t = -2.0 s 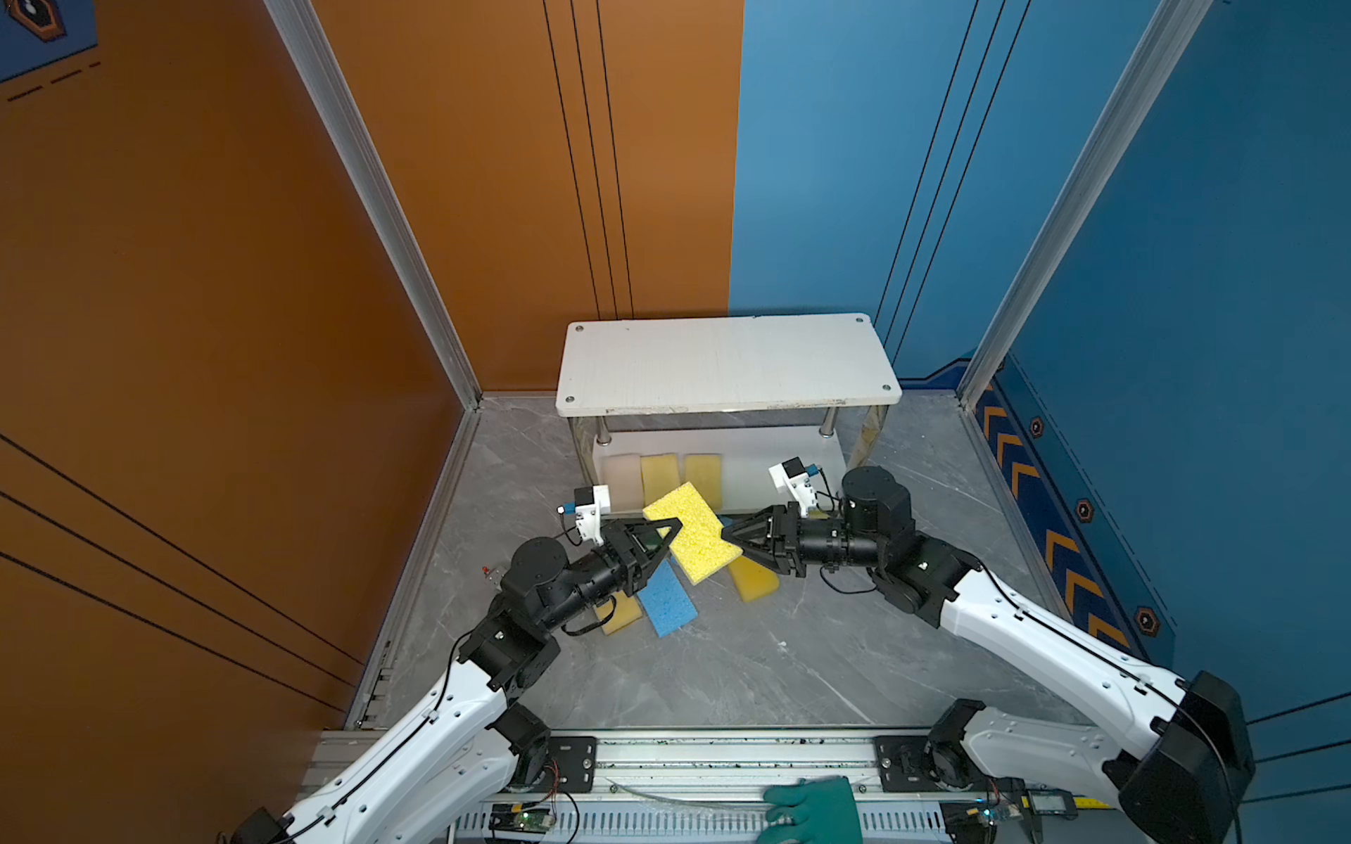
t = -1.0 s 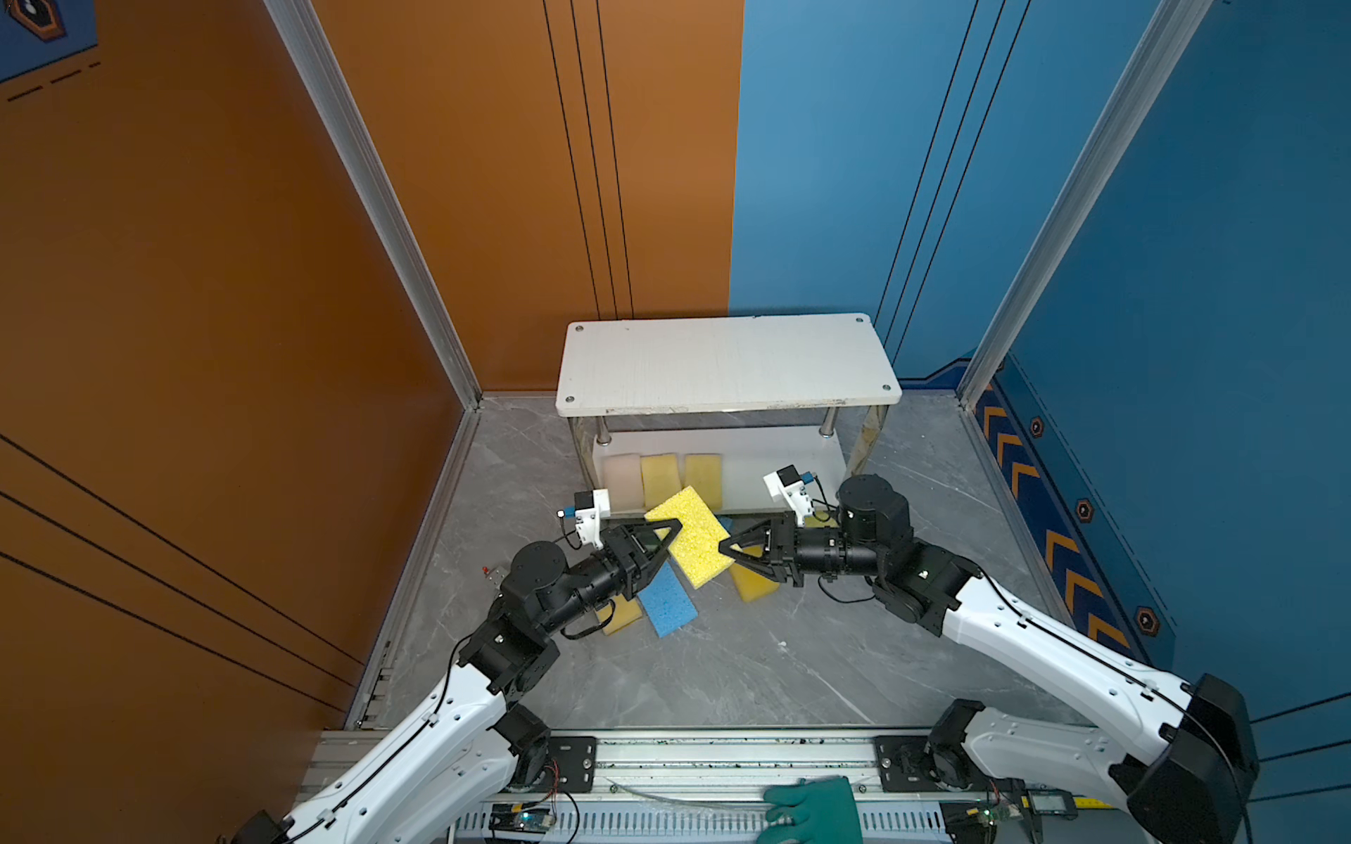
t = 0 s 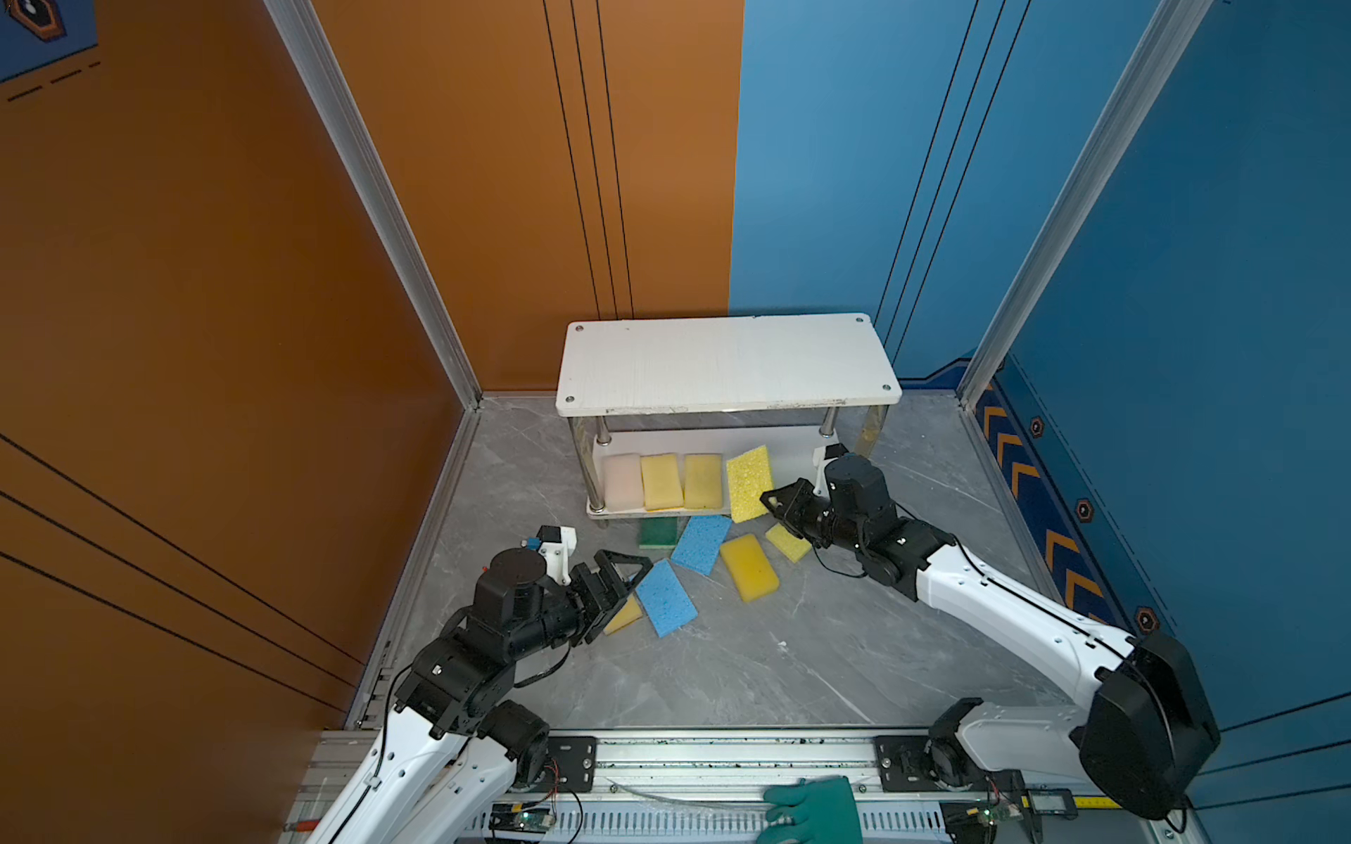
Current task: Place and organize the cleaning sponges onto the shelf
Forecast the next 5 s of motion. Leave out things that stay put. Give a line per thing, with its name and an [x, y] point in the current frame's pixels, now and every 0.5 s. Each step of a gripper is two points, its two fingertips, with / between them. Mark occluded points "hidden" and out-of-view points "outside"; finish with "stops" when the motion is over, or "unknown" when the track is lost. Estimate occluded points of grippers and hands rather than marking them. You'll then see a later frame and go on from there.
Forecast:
robot's left gripper: [625, 596]/[650, 563] [619, 603]/[642, 567] [614, 604]/[635, 566] [613, 603]/[632, 564] [610, 602]/[628, 563] [610, 603]/[628, 562] [610, 603]/[628, 563] [609, 605]/[626, 564] [610, 606]/[628, 564] [614, 612]/[634, 571] [617, 624]/[639, 584]
robot's right gripper: [763, 497]/[767, 501] [763, 489]/[767, 492] [756, 488]/[760, 491] [753, 488]/[757, 491] [743, 486]/[754, 495] [739, 483]/[759, 498] [733, 481]/[761, 500] [725, 487]/[762, 502] [729, 490]/[769, 502] [785, 538]/[820, 553] [803, 554]/[826, 570]

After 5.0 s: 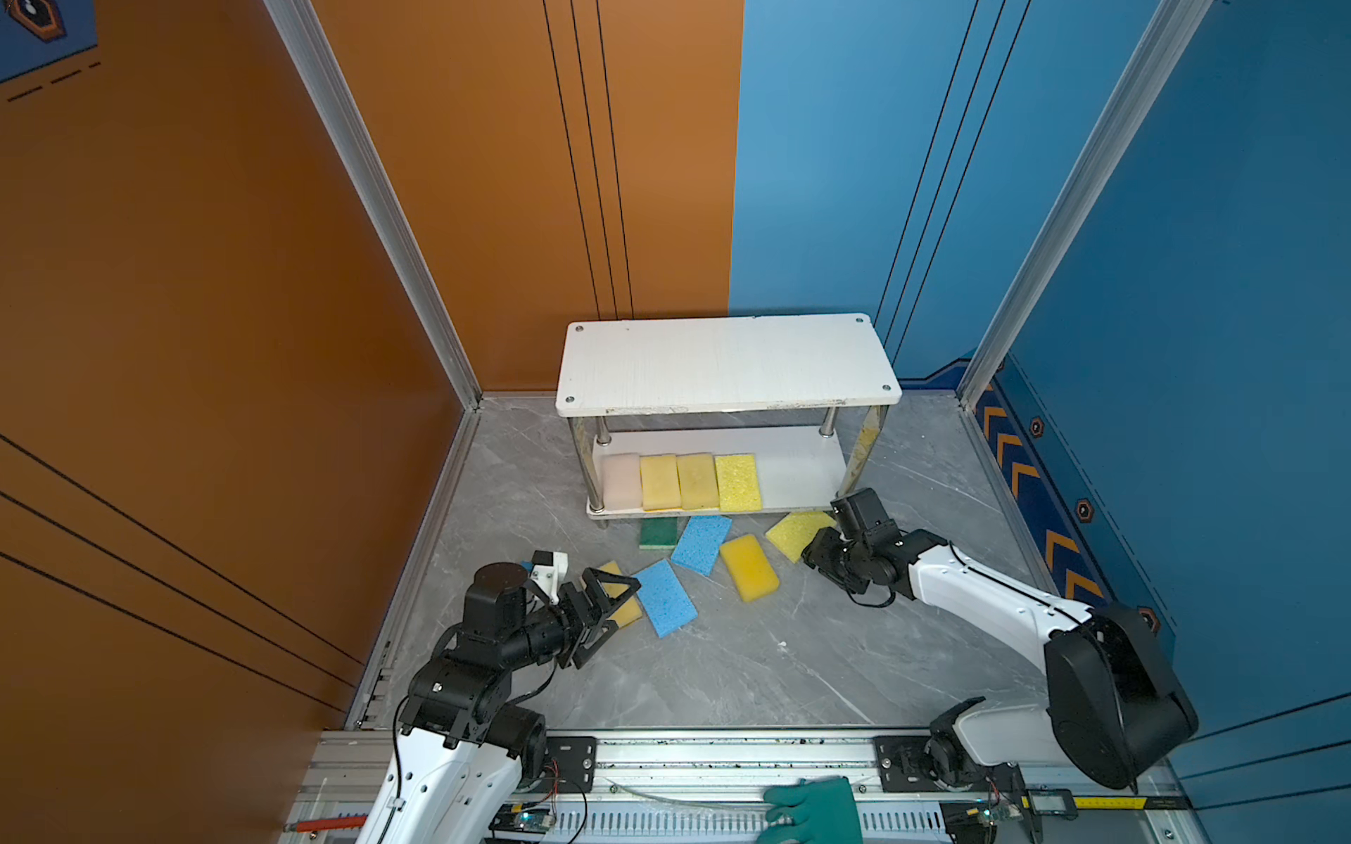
bright yellow porous sponge: [800, 534] [800, 534] [800, 534] [800, 534] [800, 534] [800, 541] [800, 549] [779, 559] [752, 570] [725, 580] [718, 578]
robot's left gripper: [617, 624]/[639, 584] [617, 624]/[638, 584] [616, 623]/[637, 583] [614, 624]/[635, 583] [614, 626]/[633, 584] [614, 626]/[634, 584] [631, 619]/[655, 581] [688, 587]/[712, 555] [705, 562]/[722, 538] [707, 556]/[717, 541] [707, 551]/[710, 546]
robot's right gripper: [803, 554]/[826, 570] [792, 546]/[812, 560] [792, 548]/[808, 559] [801, 549]/[809, 554] [800, 550]/[807, 555] [811, 558]/[812, 559] [813, 577]/[814, 578] [794, 580]/[795, 580] [766, 590]/[767, 590] [747, 602]/[748, 602] [744, 599]/[745, 598]

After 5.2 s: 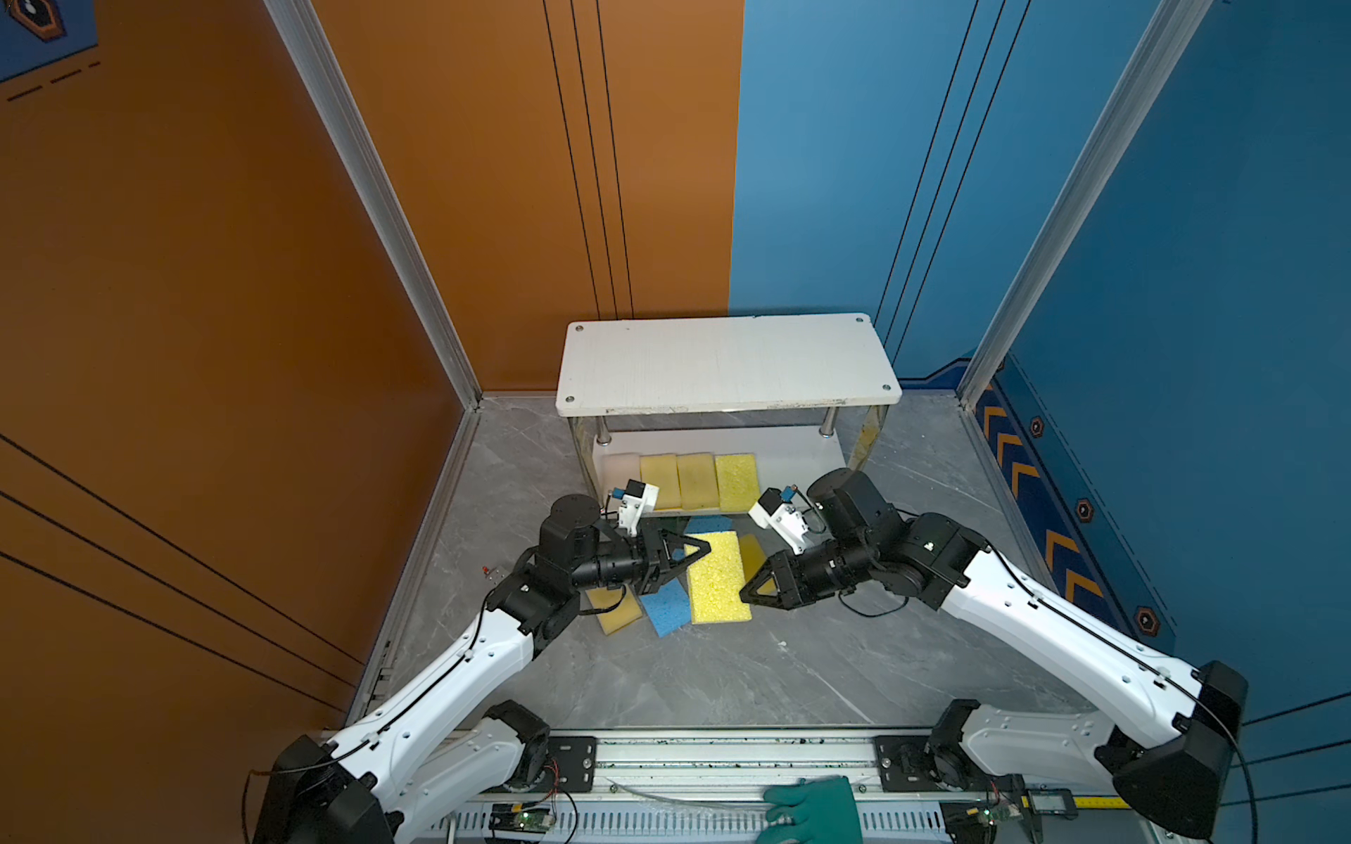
bright yellow porous sponge: [718, 576] [712, 564] [707, 534] [705, 529] [705, 528] [709, 526] [718, 522] [765, 503] [781, 495] stops
robot's left gripper: [708, 549]/[709, 548] [701, 534]/[701, 532] [687, 512]/[687, 510] [686, 507]/[686, 505] [687, 506]/[687, 504] [688, 506]/[688, 504] [687, 517]/[686, 491] [661, 532]/[660, 498] [624, 561]/[627, 526] [615, 571]/[617, 534] [611, 571]/[610, 531]
robot's right gripper: [741, 597]/[748, 596] [746, 568]/[780, 571] [740, 544]/[762, 563] [724, 533]/[737, 549] [724, 535]/[731, 545] [727, 538]/[730, 543] [734, 535]/[736, 538] [779, 519]/[780, 520] [809, 505]/[810, 506] [792, 504]/[793, 504] [791, 501]/[792, 501]

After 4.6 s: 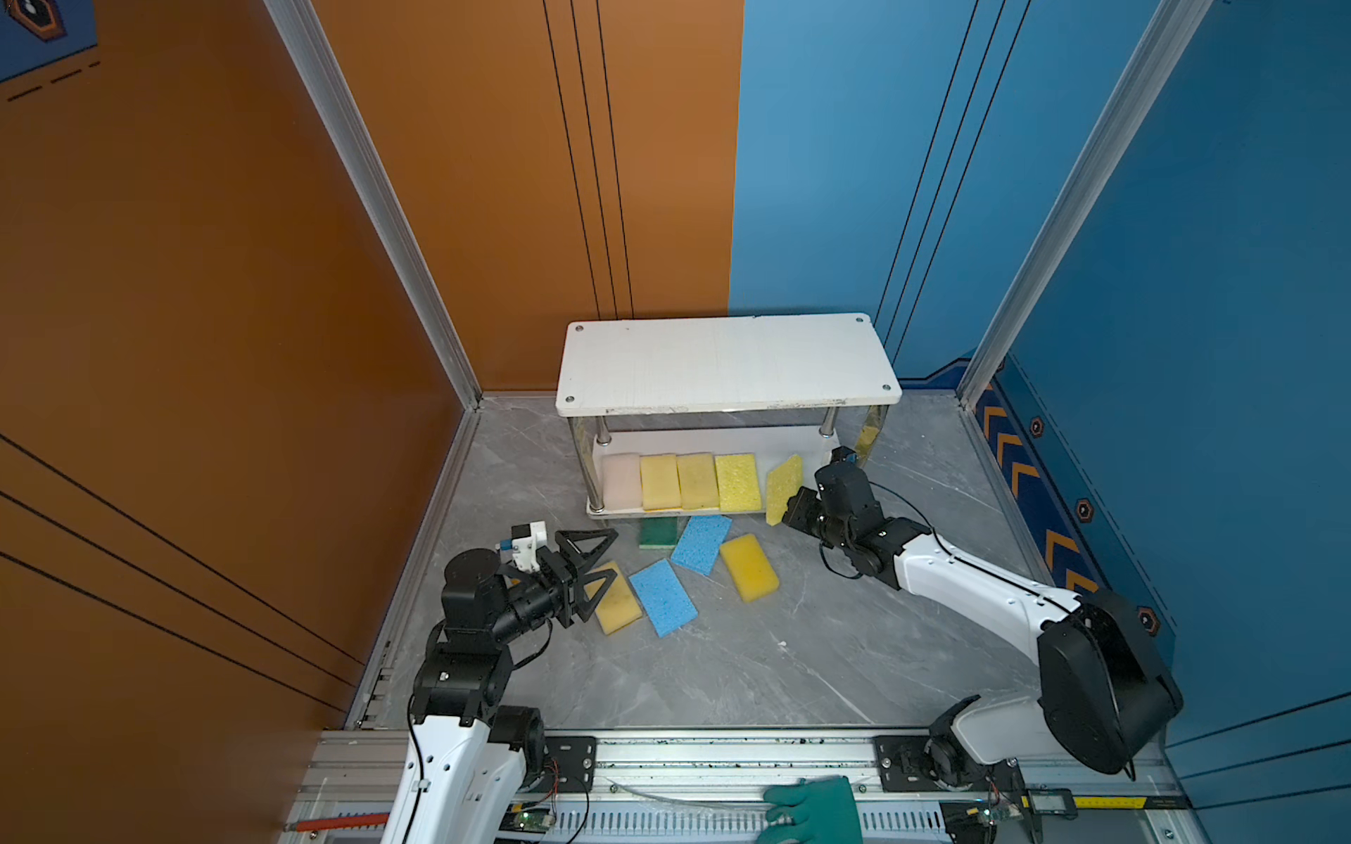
robot's right gripper: [791, 502]/[792, 502] [792, 501]/[793, 502] [793, 497]/[796, 499] [793, 495]/[796, 497] [790, 493]/[796, 496] [786, 490]/[801, 498] [784, 488]/[806, 500] [777, 480]/[814, 502] [778, 482]/[820, 507] [775, 495]/[817, 520] [792, 519]/[836, 543]

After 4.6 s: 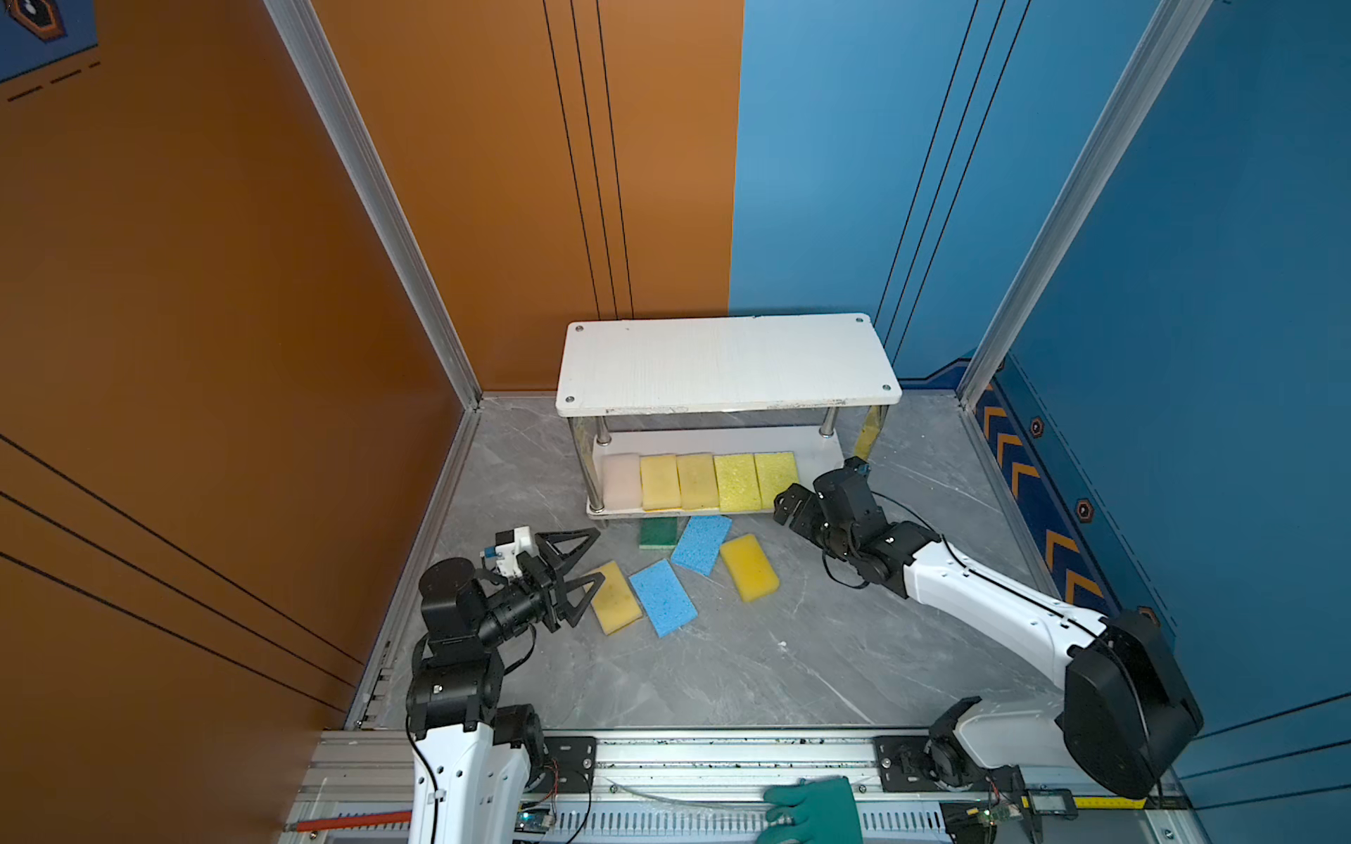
robot's left gripper: [602, 574]/[597, 532] [605, 602]/[608, 558] [621, 665]/[651, 627] [621, 667]/[668, 642] [618, 660]/[661, 633] [617, 665]/[658, 634] [617, 665]/[657, 633] [618, 664]/[657, 632] [618, 666]/[656, 634] [617, 667]/[656, 633] [620, 652]/[657, 620]
robot's right gripper: [777, 500]/[820, 525] [794, 527]/[838, 550] [800, 574]/[846, 592] [782, 603]/[830, 617] [754, 581]/[803, 589] [742, 571]/[788, 574] [739, 577]/[780, 577] [745, 579]/[774, 580] [749, 583]/[772, 583] [760, 583]/[765, 583] [762, 593]/[764, 592]

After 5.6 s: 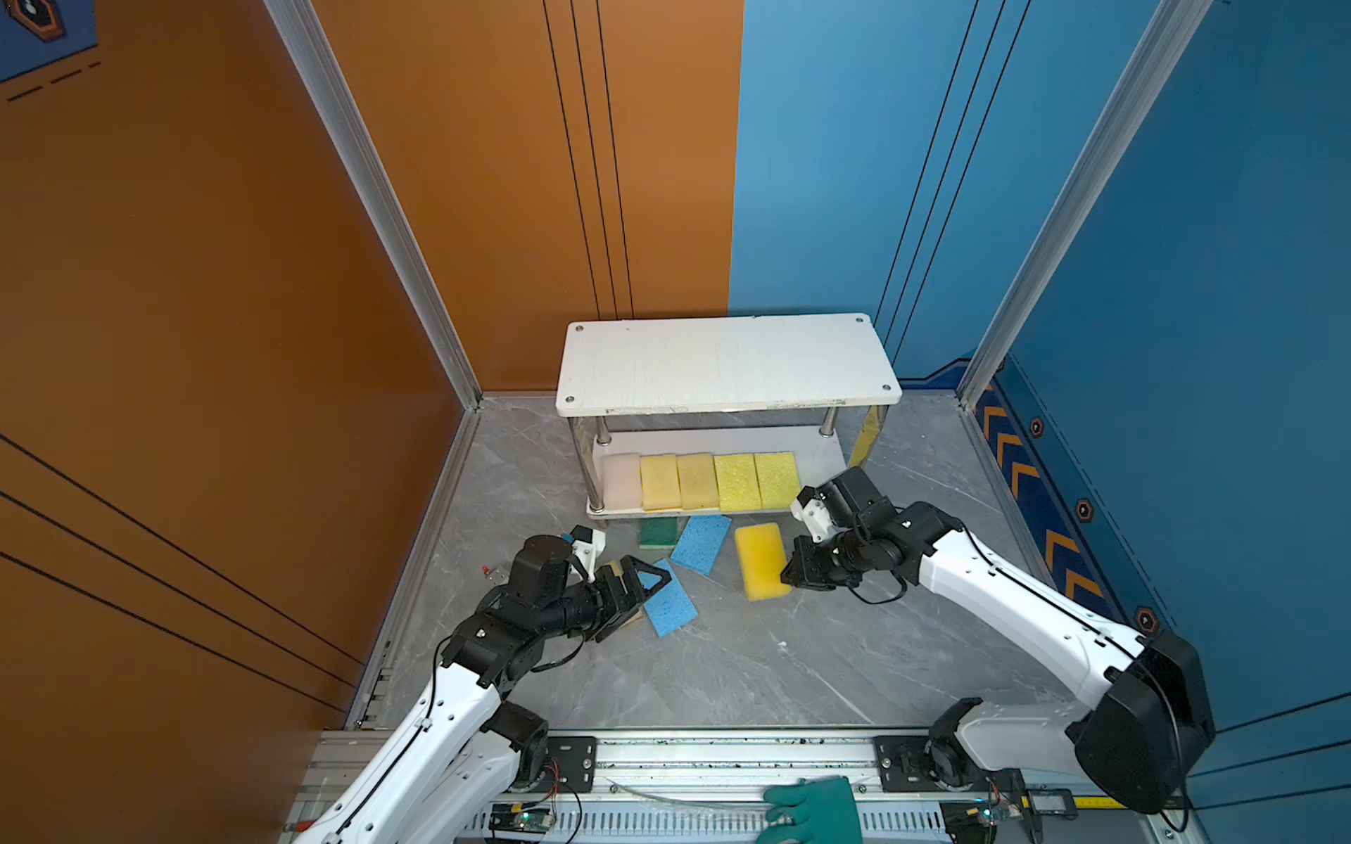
smooth golden-yellow sponge: [762, 561] [736, 548] [716, 541] [699, 538] [689, 539] [685, 538] [680, 519] [672, 510] [667, 506] [664, 505] [663, 477]
robot's left gripper: [638, 604]/[669, 576] [665, 571]/[692, 548] [673, 575]/[702, 555] [656, 561]/[685, 542] [664, 549]/[683, 534] [668, 534]/[673, 529] [663, 515]/[665, 510] [655, 506]/[656, 500] [653, 505]/[653, 499] [648, 504]/[648, 499] [636, 520]/[642, 491]
robot's right gripper: [782, 579]/[783, 579] [775, 558]/[776, 558] [735, 571]/[736, 571] [721, 560]/[722, 560] [710, 561]/[712, 561] [702, 562]/[717, 566] [689, 538]/[707, 548] [688, 527]/[705, 539] [680, 519]/[694, 532] [682, 523]/[687, 528] [684, 510]/[688, 513]

